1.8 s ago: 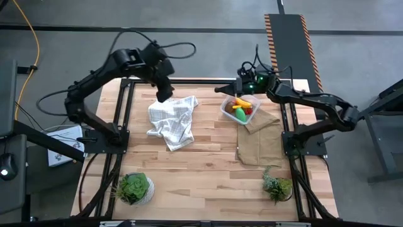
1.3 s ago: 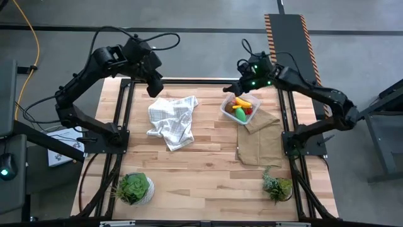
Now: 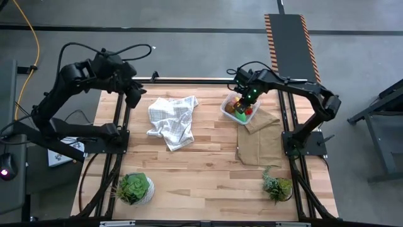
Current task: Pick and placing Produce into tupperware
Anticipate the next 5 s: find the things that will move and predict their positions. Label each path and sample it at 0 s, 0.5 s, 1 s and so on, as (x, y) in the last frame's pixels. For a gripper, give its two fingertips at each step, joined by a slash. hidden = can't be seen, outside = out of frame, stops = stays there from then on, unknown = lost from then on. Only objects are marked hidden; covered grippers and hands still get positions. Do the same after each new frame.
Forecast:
robot's left gripper: (143, 87)/(146, 91) (161, 98)/(163, 102) (170, 112)/(172, 117) (168, 113)/(169, 117) (166, 110)/(167, 115) (162, 113)/(163, 117) (163, 121)/(164, 125) (163, 124)/(164, 127) stops
robot's right gripper: (243, 106)/(244, 105) (241, 107)/(242, 106) (243, 107)/(245, 105) (244, 107)/(247, 104) (246, 104)/(250, 101) (249, 99)/(252, 97) (253, 95)/(255, 94) (280, 78)/(279, 75) (269, 101)/(268, 98) (258, 117)/(258, 113) (261, 118)/(261, 114)

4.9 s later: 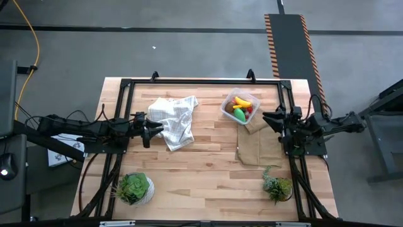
robot's left gripper: (163, 125)/(164, 129) (162, 127)/(163, 131) (162, 128)/(163, 132) (162, 128)/(163, 133) (162, 135)/(162, 139) (162, 133)/(161, 137) (162, 134)/(161, 138) (163, 136)/(162, 140) (163, 132)/(163, 137) stops
robot's right gripper: (262, 117)/(262, 113) (259, 118)/(259, 115) (258, 127)/(257, 123) (258, 129)/(257, 126) (254, 129)/(253, 127) (254, 130)/(253, 127) (251, 131)/(251, 130) (250, 133)/(250, 133) stops

